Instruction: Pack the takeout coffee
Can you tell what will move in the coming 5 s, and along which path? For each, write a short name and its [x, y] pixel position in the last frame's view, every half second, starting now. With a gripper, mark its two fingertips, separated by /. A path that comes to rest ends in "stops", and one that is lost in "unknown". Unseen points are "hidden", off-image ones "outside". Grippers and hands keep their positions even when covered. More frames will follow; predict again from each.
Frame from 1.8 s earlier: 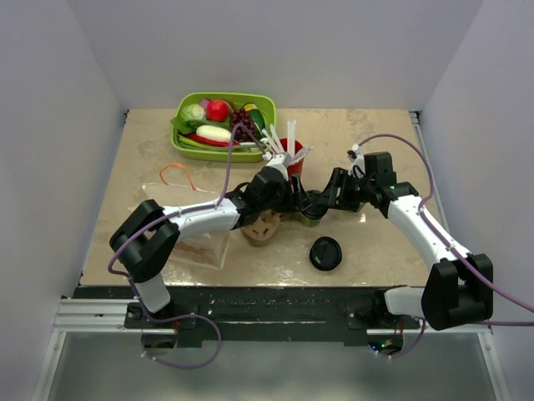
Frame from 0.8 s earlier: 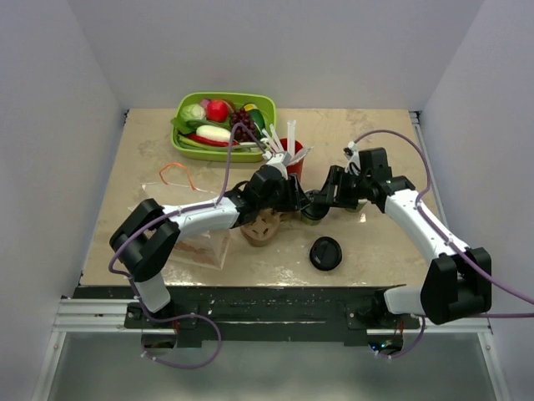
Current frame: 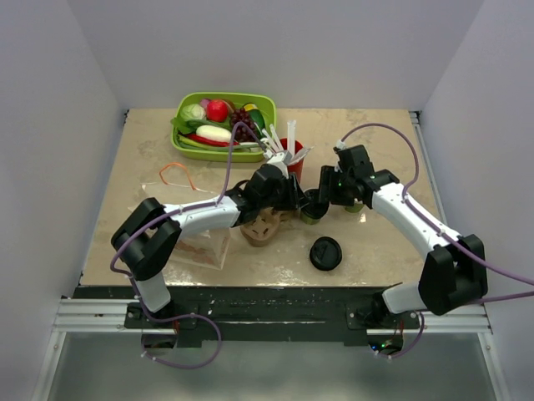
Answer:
robot's left gripper: [302, 201]/[309, 201] [302, 202]/[309, 202] [302, 203]/[309, 202] [301, 202]/[308, 203] [302, 202]/[310, 202] [299, 201]/[312, 202] [300, 199]/[312, 200] [298, 198]/[312, 199] [298, 196]/[310, 197] [303, 192]/[309, 193] [304, 187]/[313, 188]
robot's right gripper: [316, 200]/[331, 202] [316, 195]/[331, 198] [318, 203]/[330, 205] [324, 201]/[329, 202] [323, 202]/[332, 203] [323, 199]/[332, 201] [322, 196]/[330, 199] stops

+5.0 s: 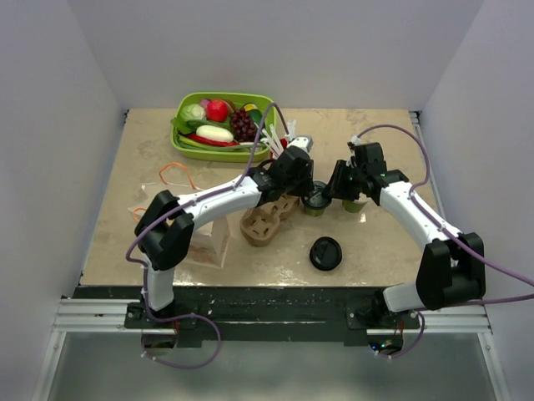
black coffee lid: [316, 195] [317, 195] [317, 195] [313, 195] [308, 190] [311, 186] [298, 189] [293, 187] [294, 189] [298, 194] [303, 199]
green paper cup: [315, 201] [315, 201] [315, 201] [311, 200] [307, 198] [310, 197] [310, 196] [310, 196] [312, 201] [311, 208] [311, 214]
robot's left gripper: [304, 186]/[313, 188] [304, 188]/[311, 189] [308, 189]/[308, 189] [305, 189]/[305, 189] [299, 184]/[299, 184] [299, 179]/[299, 179] [286, 182]/[286, 182] [281, 181]/[281, 181] [282, 182]/[282, 182] [285, 185]/[285, 185] [291, 190]/[291, 190]
robot's right gripper: [324, 193]/[331, 195] [324, 194]/[331, 195] [322, 194]/[334, 197] [321, 189]/[338, 194] [320, 187]/[336, 192] [328, 178]/[345, 183] [328, 178]/[339, 181] [318, 189]/[327, 191] [324, 199]/[326, 199] [323, 210]/[326, 211] [320, 196]/[344, 200]

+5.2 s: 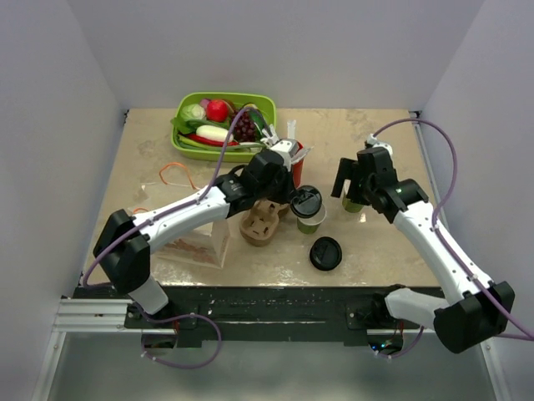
black coffee lid: [305, 201] [311, 208] stops
robot's left gripper: [296, 193]/[296, 193] [302, 199]/[302, 199] [303, 202]/[303, 202] [303, 202]/[303, 202] [303, 198]/[303, 198] [301, 196]/[301, 196] [302, 198]/[302, 198] [301, 201]/[301, 201] [301, 200]/[301, 200] stops
robot's right gripper: [336, 189]/[365, 196] [330, 193]/[358, 197] [317, 199]/[343, 202] [312, 205]/[336, 207] [312, 204]/[337, 207] [311, 204]/[335, 207] [311, 203]/[335, 206] stops

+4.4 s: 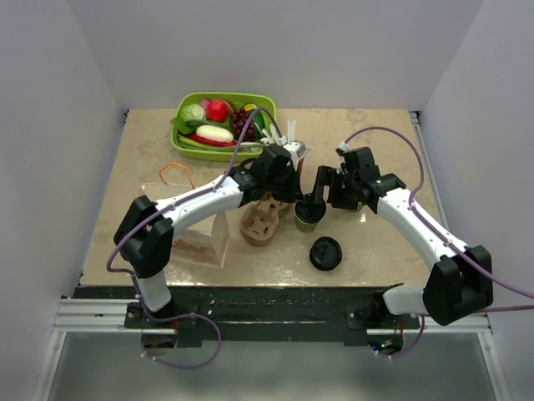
black coffee lid: [310, 208] [310, 208] [311, 211] [311, 211] [309, 213] [309, 213] [310, 216] [309, 218] [308, 218] stops
green paper cup: [309, 216] [309, 216] [310, 216] [310, 216] [309, 219] [308, 219] [310, 222] [308, 224] [307, 225] stops
robot's left gripper: [302, 198]/[302, 198] [300, 196]/[300, 196] [302, 199]/[302, 199] [302, 200]/[302, 200] [301, 203]/[301, 203] [300, 203]/[300, 203] [302, 206]/[302, 206] [302, 207]/[302, 207] [300, 207]/[300, 207] [300, 208]/[300, 208] [295, 210]/[295, 210]
robot's right gripper: [309, 201]/[332, 205] [309, 202]/[331, 206] [310, 203]/[332, 207] [310, 205]/[329, 208] [310, 209]/[321, 212] [312, 210]/[321, 212] [312, 214]/[327, 219] [312, 219]/[322, 223] [313, 218]/[320, 222] [314, 221]/[321, 226] [311, 223]/[315, 226]

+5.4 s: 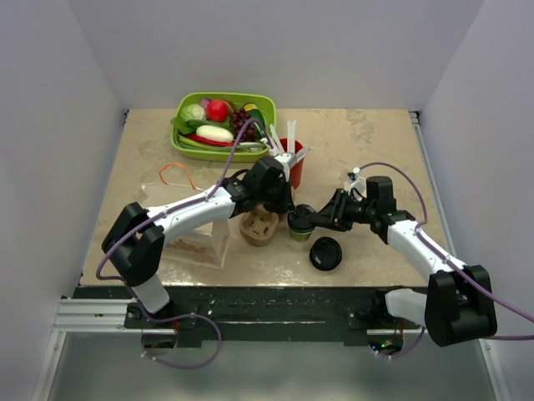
robot's left gripper: [294, 210]/[294, 210] [293, 209]/[293, 209] [293, 208]/[293, 208] [297, 211]/[297, 211] [293, 211]/[298, 212] [288, 214]/[302, 218] [282, 211]/[303, 217] [285, 208]/[309, 214] [293, 211]/[310, 216] [297, 215]/[309, 218] [293, 217]/[302, 219]
robot's right gripper: [310, 220]/[314, 223] [307, 217]/[312, 220] [314, 217]/[314, 217] [314, 218]/[322, 222] [314, 217]/[316, 219] [313, 213]/[326, 219] [313, 214]/[328, 221] [314, 219]/[329, 227] [311, 222]/[323, 229] [309, 224]/[317, 230] [309, 222]/[316, 226]

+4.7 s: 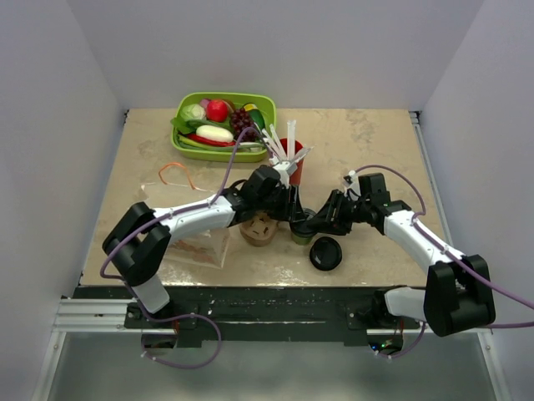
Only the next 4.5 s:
black coffee lid: [305, 222] [303, 221] [306, 222] [306, 222] [305, 222] [304, 221] [303, 220] [305, 217] [312, 215] [324, 215]
green paper cup: [304, 228] [302, 227] [305, 227] [305, 227] [304, 227] [304, 227] [303, 226] [303, 223] [312, 221] [323, 221]
robot's left gripper: [295, 216]/[305, 218] [291, 217]/[300, 219] [290, 219]/[305, 222] [282, 212]/[303, 216] [288, 215]/[303, 218] [293, 219]/[303, 221] [292, 218]/[302, 220] [290, 218]/[302, 220] [291, 221]/[312, 226] [291, 214]/[312, 219]
robot's right gripper: [309, 224]/[316, 229] [309, 216]/[315, 219] [311, 199]/[325, 203] [313, 214]/[331, 222] [306, 218]/[321, 227] [306, 223]/[316, 229] [305, 222]/[314, 228] [307, 218]/[316, 220] [313, 206]/[320, 206] [319, 202]/[338, 205]

